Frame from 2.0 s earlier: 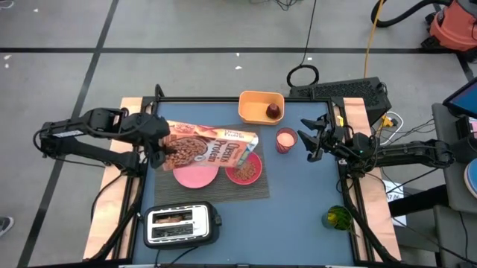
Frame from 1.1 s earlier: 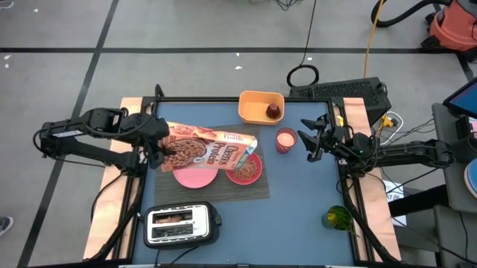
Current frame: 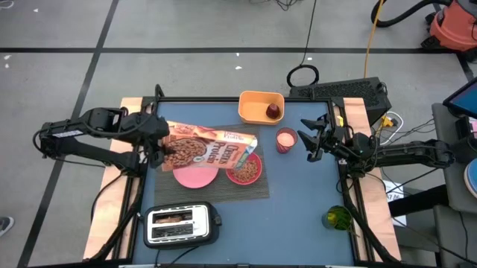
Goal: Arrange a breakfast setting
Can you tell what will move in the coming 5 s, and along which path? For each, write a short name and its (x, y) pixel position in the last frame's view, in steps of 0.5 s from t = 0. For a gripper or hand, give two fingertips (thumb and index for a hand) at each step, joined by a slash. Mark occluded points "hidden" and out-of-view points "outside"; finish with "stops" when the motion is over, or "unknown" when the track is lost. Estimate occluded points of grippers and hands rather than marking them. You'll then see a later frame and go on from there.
Cheerios Protein cereal box: (206, 147) (207, 145) (206, 145) (205, 144) (206, 139) (218, 127) (238, 113) (267, 108) (286, 114) (287, 118) (288, 119)
robot's left gripper: (174, 140)/(176, 152) (175, 140)/(177, 151) (174, 140)/(176, 151) (171, 138)/(174, 149) (174, 134)/(175, 145) (182, 124)/(183, 136) (200, 112)/(202, 125) (231, 112)/(234, 125) (250, 118)/(252, 131) (251, 119)/(253, 133) (252, 122)/(254, 136)
robot's right gripper: (298, 130)/(301, 120) (298, 130)/(301, 120) (298, 130)/(301, 120) (298, 130)/(300, 120) (298, 130)/(300, 120) (298, 130)/(300, 120) (297, 134)/(298, 124) (295, 139)/(294, 129) (290, 141)/(288, 130) stops

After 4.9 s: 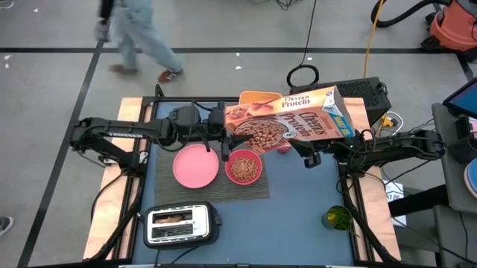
Cheerios Protein cereal box: (288, 119) (288, 120) (289, 121) (291, 115) (297, 107) (310, 92) (319, 83) (313, 92) (313, 95) (311, 103) (310, 108)
robot's left gripper: (252, 122)/(254, 135) (252, 122)/(254, 135) (252, 121)/(254, 137) (248, 115)/(253, 134) (240, 117)/(246, 134) (236, 119)/(242, 135) stops
robot's right gripper: (290, 139)/(288, 128) (289, 135)/(289, 131) (289, 135)/(289, 131) (291, 129)/(290, 126) (296, 123)/(297, 120) (308, 108)/(310, 106) (319, 104)/(322, 103) (315, 114)/(317, 113) (319, 116)/(322, 114) (316, 125)/(319, 124) (316, 128)/(319, 126)

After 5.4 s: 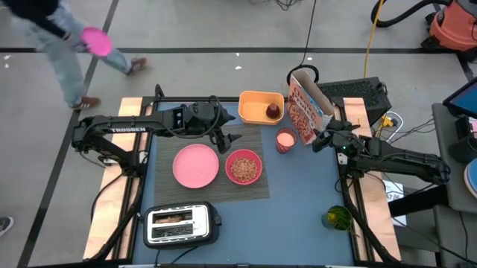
robot's left gripper: (236, 119)/(242, 135) (236, 119)/(242, 135) (236, 119)/(242, 135) (236, 119)/(242, 135) (236, 119)/(242, 135) (236, 119)/(242, 135) (236, 119)/(242, 135) (236, 119)/(242, 135) (236, 119)/(242, 135) (236, 120)/(242, 137) (227, 129)/(233, 145)
robot's right gripper: (314, 129)/(322, 125) (312, 130)/(324, 124) (312, 130)/(324, 124) (310, 131)/(325, 123) (308, 127)/(322, 118) (307, 121)/(322, 111) (311, 112)/(327, 101) (315, 105)/(334, 94) (322, 99)/(340, 90) (324, 106)/(337, 91) (321, 131)/(323, 108)

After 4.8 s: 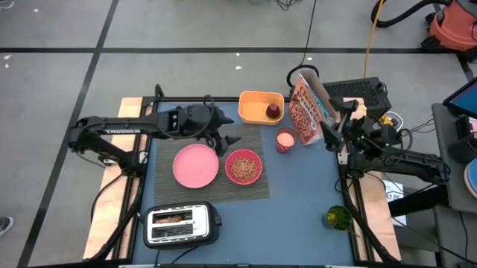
slice of toast: (169, 219) (169, 219) (169, 219) (169, 219) (169, 219) (169, 219) (170, 219) (169, 218) (165, 217) (162, 210) (170, 194)
robot's left gripper: (234, 122)/(240, 139) (213, 150)/(218, 166) (172, 206)/(177, 218) (158, 216)/(165, 231) (161, 217)/(168, 231) (163, 216)/(166, 224) (163, 219)/(165, 222) (164, 220)/(164, 221) (157, 219)/(157, 220) (153, 208)/(154, 208) (160, 194)/(160, 194)
robot's right gripper: (322, 121)/(329, 100) (317, 147)/(312, 124) (309, 153)/(302, 134) stops

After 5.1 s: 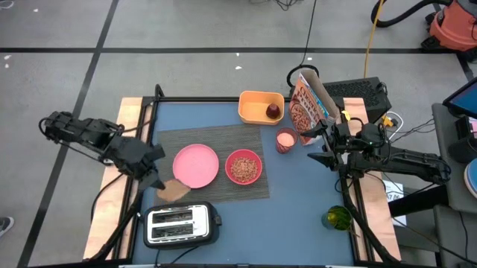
slice of toast: (173, 190) (189, 166) (198, 166) stops
robot's left gripper: (165, 188)/(165, 188) (180, 166)/(181, 166) (192, 164)/(192, 164) (195, 157)/(195, 157) (189, 165)/(189, 166) (188, 158)/(188, 158) (187, 156)/(188, 157) (189, 155)/(193, 160) (212, 135)/(216, 140) (255, 102)/(258, 108) (276, 101)/(278, 108)

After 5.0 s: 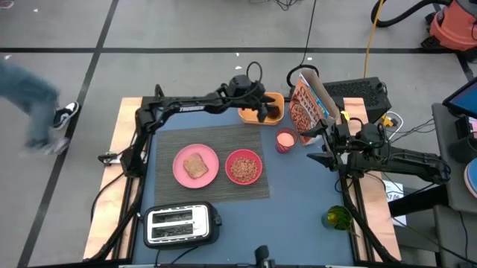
human hand: outside (261, 266)/(252, 265) (255, 260)/(250, 253) (255, 266)/(252, 261) (257, 265)/(253, 262) (259, 264)/(256, 261) outside outside outside (257, 265)/(253, 261) (256, 264)/(253, 261)
robot's left gripper: (276, 101)/(278, 108) (277, 101)/(280, 110) (271, 94)/(278, 105) (271, 103)/(280, 112) (268, 96)/(279, 101) (267, 91)/(279, 94) (267, 101)/(279, 104) (269, 101)/(281, 106) (271, 103)/(282, 109) (270, 105)/(280, 114) (271, 107)/(278, 115)

